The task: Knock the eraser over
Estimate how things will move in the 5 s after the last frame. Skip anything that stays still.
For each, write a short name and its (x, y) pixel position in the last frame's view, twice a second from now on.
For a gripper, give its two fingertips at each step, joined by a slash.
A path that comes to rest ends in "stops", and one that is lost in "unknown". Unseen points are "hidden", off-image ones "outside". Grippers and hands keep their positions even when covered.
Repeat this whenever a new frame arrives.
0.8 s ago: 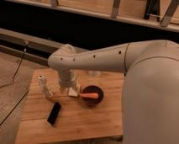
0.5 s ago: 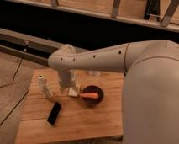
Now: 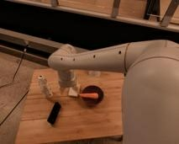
black eraser: (54, 114) (54, 114) (54, 114) (54, 114) (54, 114) (54, 114) (54, 114) (54, 114) (53, 114) (50, 113) (50, 113)
robot's right gripper: (62, 94)/(80, 92) (62, 94)/(80, 92) (62, 94)/(80, 92) (63, 96)/(80, 94) (64, 103)/(81, 99) (64, 108)/(81, 103) (65, 111)/(80, 105) (61, 112)/(76, 106) (57, 112)/(73, 106) (52, 111)/(68, 106) (50, 110)/(65, 105)

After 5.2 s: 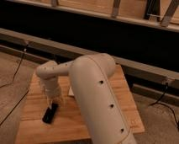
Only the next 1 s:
robot's right gripper: (50, 109)/(65, 104) (46, 105)/(63, 101) (46, 101)/(63, 97)

